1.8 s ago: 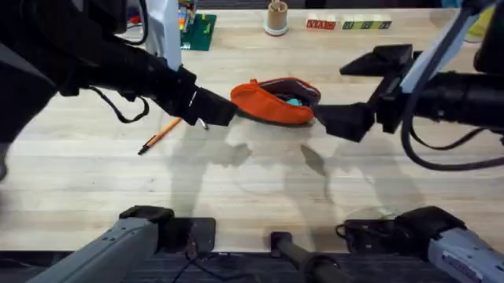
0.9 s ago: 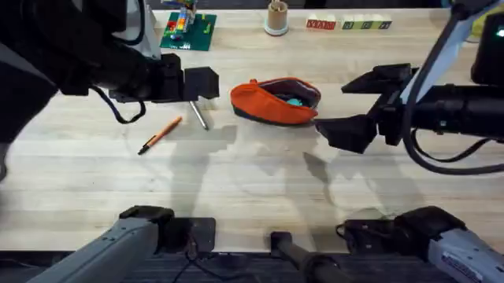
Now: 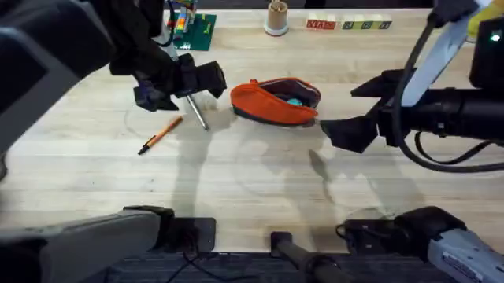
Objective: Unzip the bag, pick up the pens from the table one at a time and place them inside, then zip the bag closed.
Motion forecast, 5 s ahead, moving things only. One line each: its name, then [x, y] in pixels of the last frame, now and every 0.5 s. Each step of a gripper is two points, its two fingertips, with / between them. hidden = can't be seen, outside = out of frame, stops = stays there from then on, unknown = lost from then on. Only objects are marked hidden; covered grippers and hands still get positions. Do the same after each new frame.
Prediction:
silver pen: [194, 108] [194, 108] [194, 108] [196, 107] [198, 106] [197, 103] [194, 82] [198, 60] [218, 45] [255, 41] [278, 33]
robot's left gripper: [174, 106]/[210, 93] [175, 112]/[206, 94] [182, 115]/[212, 100] [188, 112]/[204, 104] [196, 108]/[196, 108] [195, 111]/[195, 111] [190, 78]/[190, 78] [194, 61]/[194, 61] [209, 46]/[210, 46] [248, 44]/[248, 44] [267, 37]/[267, 37]

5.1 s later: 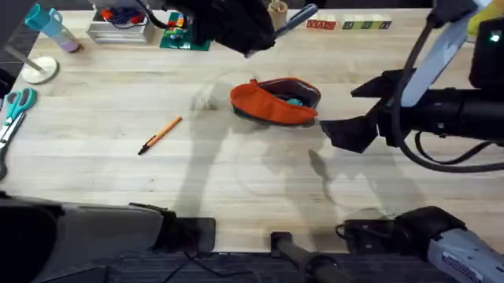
silver pen: [282, 31] [298, 41] [295, 55] [293, 64] [291, 70] [289, 75] [287, 79] [285, 81] [284, 85] [283, 90] [283, 94]
robot's left gripper: [270, 34]/[270, 34] [285, 44]/[285, 44] [285, 59]/[285, 59] [285, 64]/[285, 64] [283, 73]/[283, 73] [283, 73]/[283, 73] [279, 81]/[279, 81] [277, 82]/[277, 82] [277, 76]/[277, 88] [276, 70]/[277, 96] [269, 51]/[277, 75]

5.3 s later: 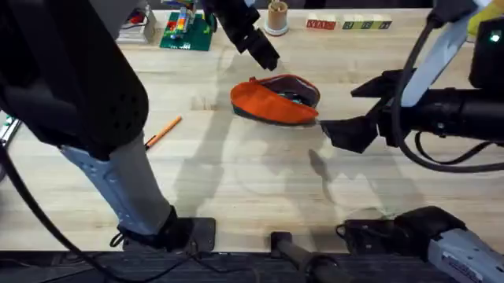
robot's left gripper: [254, 41]/[271, 63] [241, 51]/[261, 70] [229, 54]/[250, 74] [208, 55]/[233, 74] [167, 70]/[203, 84] [139, 108]/[180, 120] [131, 125]/[173, 136] [126, 114]/[165, 130] [130, 111]/[161, 131] [139, 117]/[164, 138] [150, 123]/[173, 141]

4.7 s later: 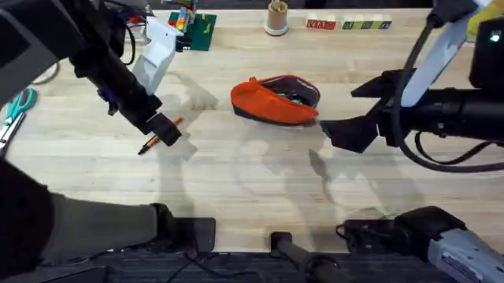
orange pen: [161, 135] [161, 135] [161, 135] [161, 136] [163, 137] [164, 139] [170, 138] [177, 133] [188, 107] [199, 76] [218, 50]
robot's left gripper: [144, 120]/[168, 140] [154, 124]/[175, 142] [158, 126]/[177, 145] [159, 126]/[174, 141] [166, 135]/[166, 135] [166, 135]/[166, 135] [171, 130]/[171, 130] [180, 126]/[181, 126] [184, 107]/[184, 107] [196, 76]/[196, 76] [222, 46]/[222, 46]

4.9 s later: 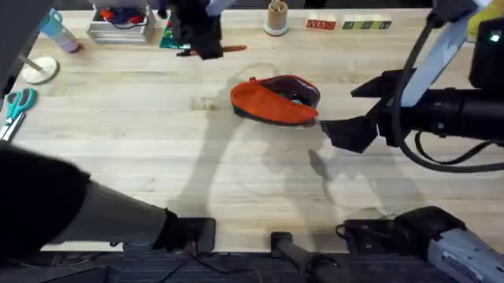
orange pen: [212, 51] [240, 48] [260, 54] [277, 67] [287, 78] [289, 83] [292, 90] [292, 97] [289, 99] [287, 102] [286, 105]
robot's left gripper: [216, 50]/[216, 50] [243, 48]/[243, 48] [264, 55]/[264, 55] [281, 70]/[281, 70] [290, 80]/[290, 80] [292, 85]/[292, 85] [298, 89]/[298, 89] [296, 99]/[296, 99] [292, 98]/[292, 98] [291, 98]/[291, 98] [294, 83]/[288, 114]

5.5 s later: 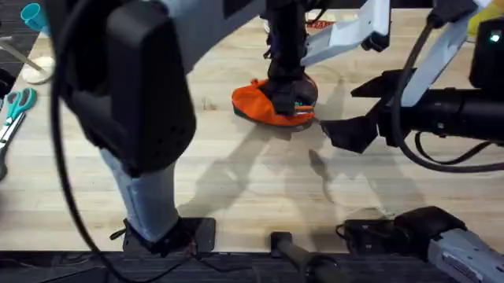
robot's left gripper: [294, 78]/[288, 110] [285, 53]/[279, 93] [263, 31]/[260, 77] [250, 22]/[247, 74] [229, 13]/[229, 71] [214, 28]/[221, 82] [210, 42]/[222, 88] [194, 62]/[210, 98] [196, 67]/[211, 100] stops

